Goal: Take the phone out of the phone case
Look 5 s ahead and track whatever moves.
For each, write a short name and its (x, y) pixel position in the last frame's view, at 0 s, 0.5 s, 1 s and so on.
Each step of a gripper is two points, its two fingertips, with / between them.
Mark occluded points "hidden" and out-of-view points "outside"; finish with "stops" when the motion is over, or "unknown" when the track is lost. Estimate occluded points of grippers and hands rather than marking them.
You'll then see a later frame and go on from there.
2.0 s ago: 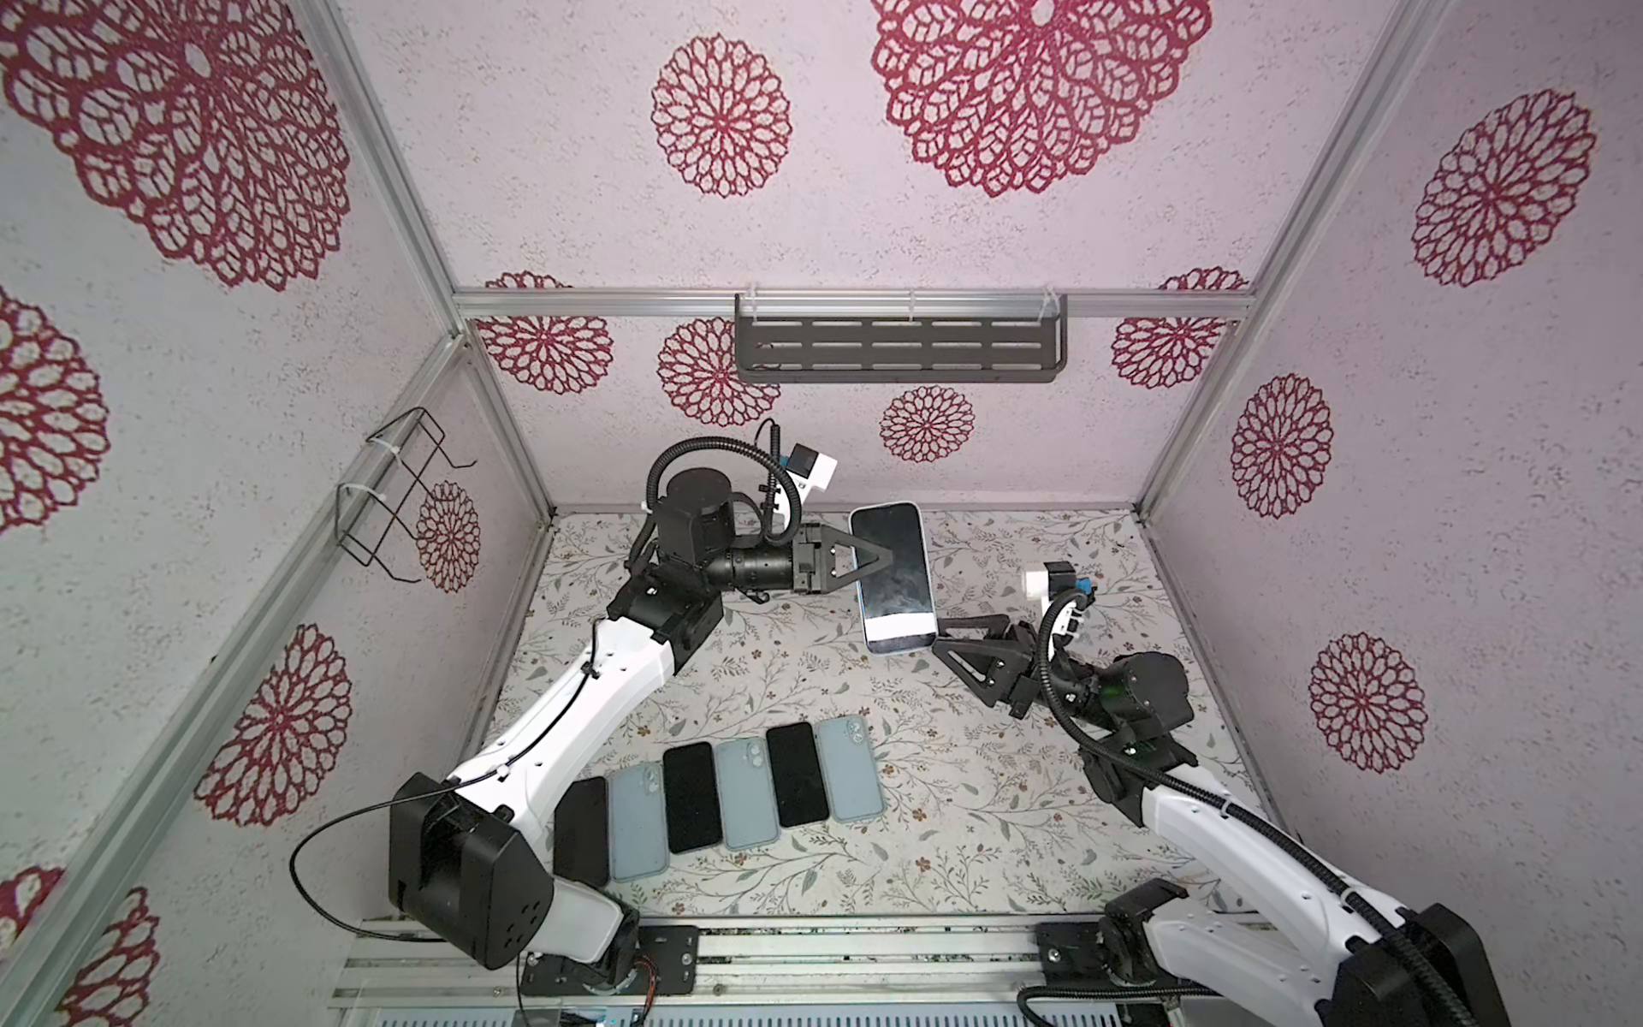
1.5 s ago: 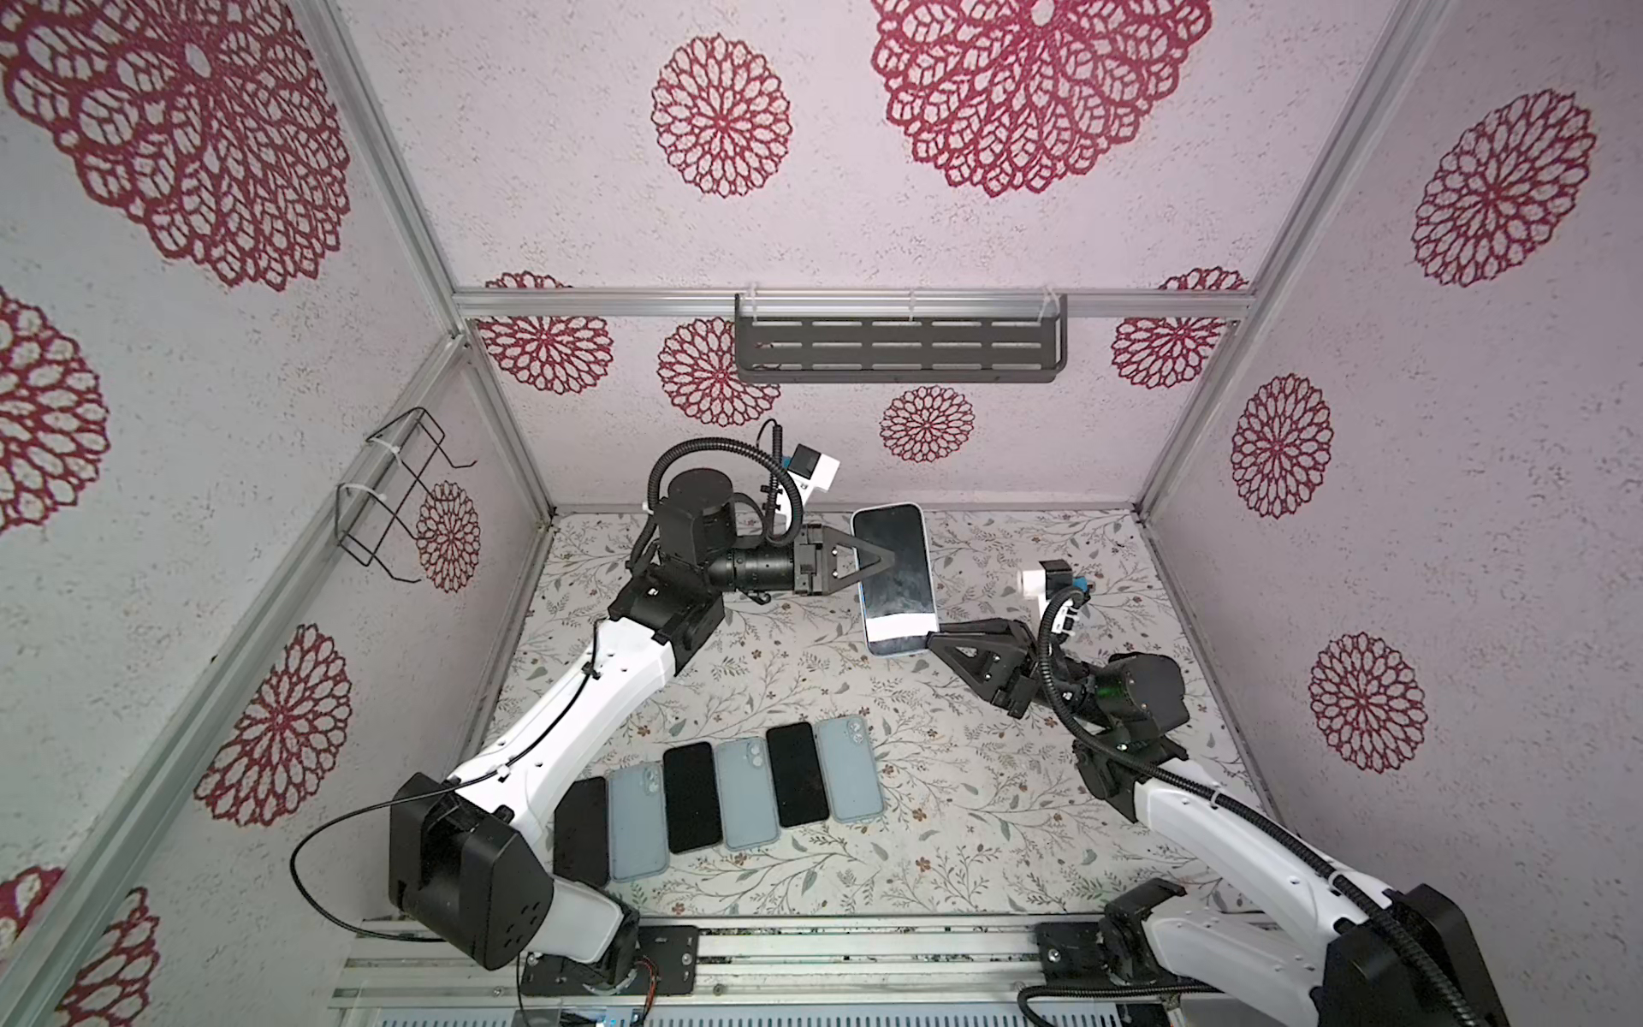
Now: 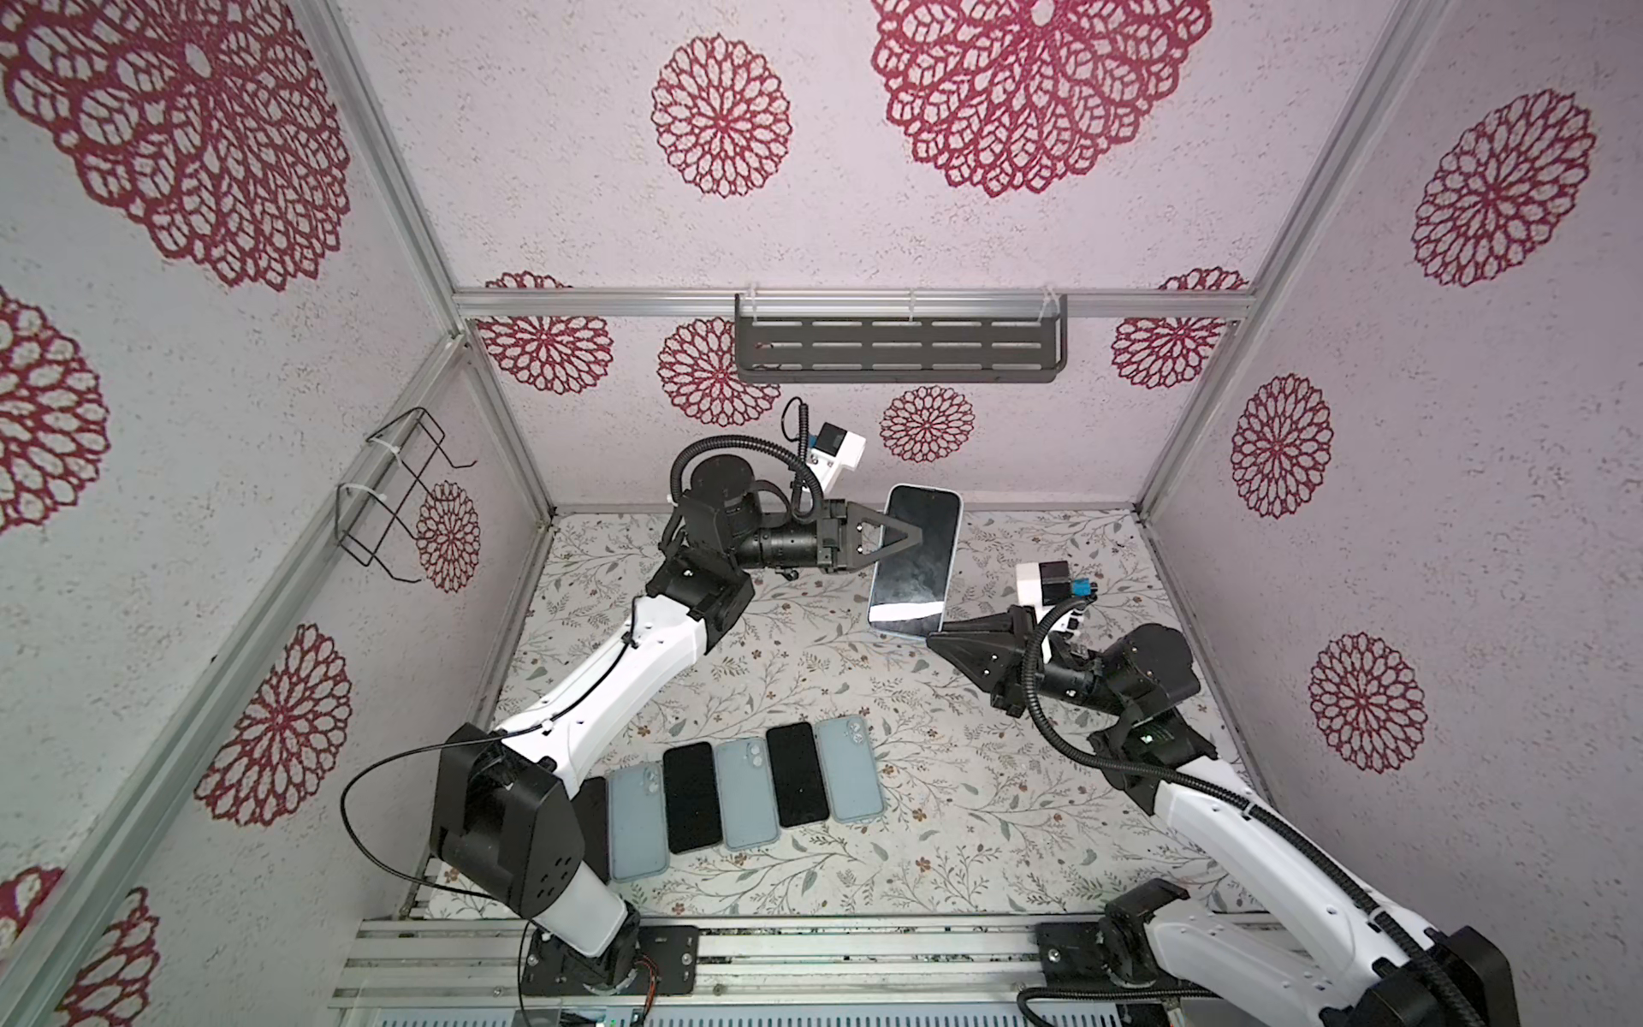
black phone: (914, 557) (922, 591) (902, 578) (902, 570) (906, 568) (908, 569) (909, 566) (923, 583) (932, 639) (938, 695) (943, 714)
light blue phone case: (914, 560) (922, 592) (902, 578) (902, 570) (906, 570) (908, 570) (909, 568) (923, 586) (932, 642) (938, 697) (945, 715)
robot's left gripper: (921, 540)/(922, 538) (938, 552)/(941, 549) (903, 544)/(904, 542) (906, 539)/(907, 536) (913, 540)/(914, 537) (913, 540)/(914, 538) (916, 542)/(917, 539) (927, 556)/(928, 553) (930, 622)/(946, 609) (907, 660)/(940, 641) (911, 691)/(964, 689)
robot's right gripper: (928, 639)/(929, 632) (912, 638)/(913, 636) (950, 656)/(954, 625) (922, 663)/(916, 637) (918, 651)/(911, 631) (923, 651)/(914, 630) (923, 646)/(914, 627) (927, 629)/(922, 622) (941, 667)/(940, 666) (941, 731)/(942, 732) (942, 756)/(944, 758)

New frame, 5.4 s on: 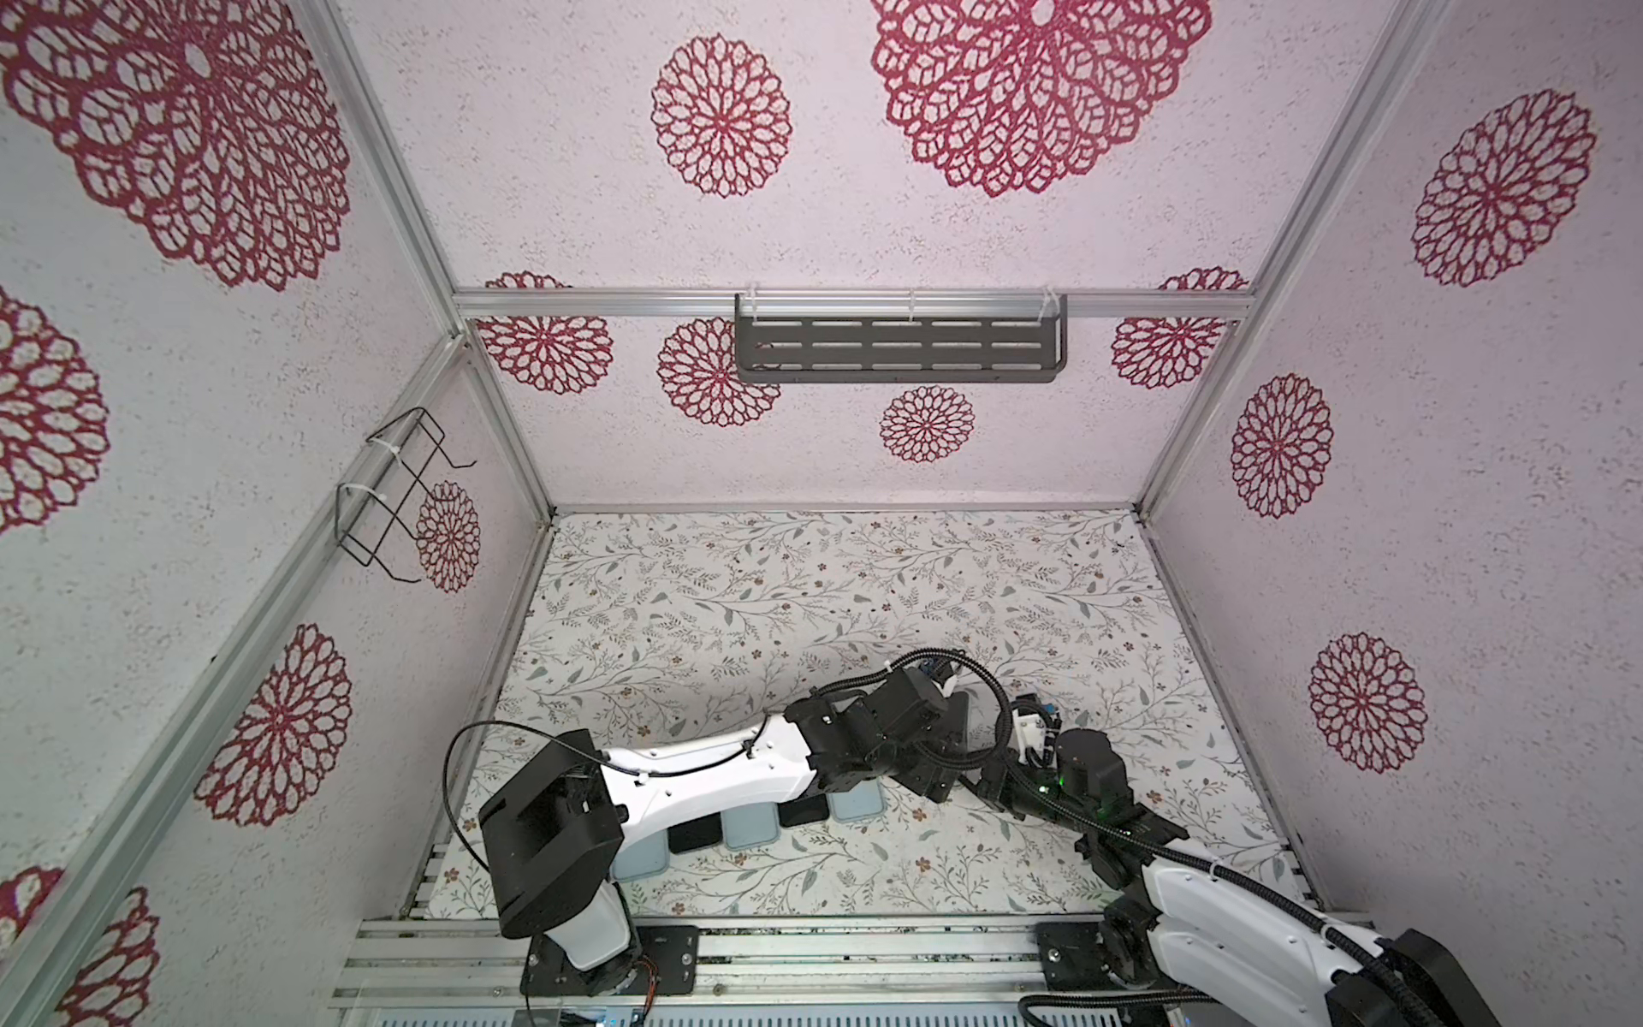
black phone: (947, 729) (945, 742) (941, 752) (936, 761) (930, 763) (921, 756) (917, 767) (916, 768) stops
light blue phone case: (950, 729) (952, 740) (955, 748) (959, 754) (958, 749) (966, 739) (988, 733) (1006, 744) (1009, 749) (999, 744) (972, 744)
robot's left gripper: (908, 734)/(961, 766) (914, 749)/(957, 795) (926, 750)/(950, 780) (940, 756)/(946, 763) (938, 753)/(942, 758) (935, 762)/(939, 767) (928, 781)/(930, 785) (932, 783)/(935, 787) (928, 784)/(941, 804) (899, 776)/(930, 820) (819, 727)/(889, 755)
robot's right gripper: (944, 761)/(946, 763) (943, 762)/(946, 764) (943, 756)/(944, 758) (943, 761)/(945, 763) (944, 765)/(946, 767) (964, 776)/(966, 778) (993, 768)/(997, 771) (1011, 780)/(1015, 783) (1015, 784)/(1019, 787) (1007, 777)/(1011, 779) (979, 772)/(983, 774)

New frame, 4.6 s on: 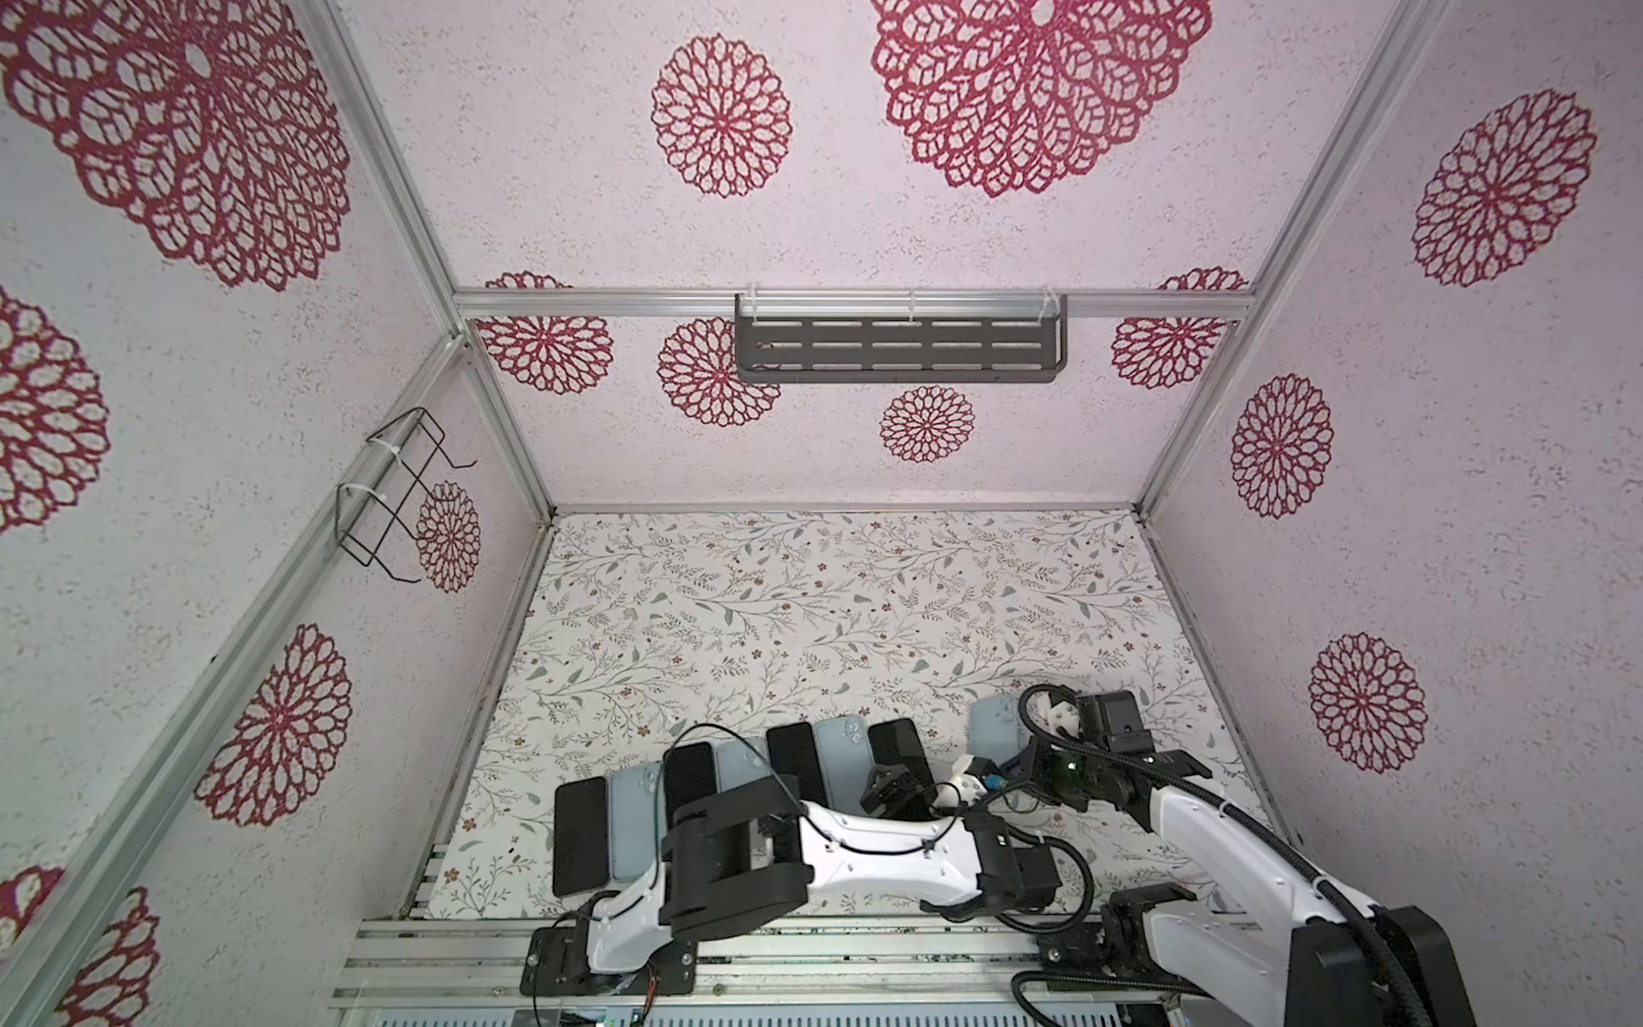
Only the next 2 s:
light blue phone case: (996, 742) (963, 745) stops
robot's left gripper: (873, 771)/(913, 817) (797, 726)/(867, 750) (727, 696)/(802, 701) (533, 696)/(604, 657) (551, 698)/(616, 674)
robot's right gripper: (1000, 772)/(1004, 774) (970, 775)/(974, 776) (953, 762)/(990, 769) (1037, 653)/(1102, 665) (1073, 683)/(1139, 698)

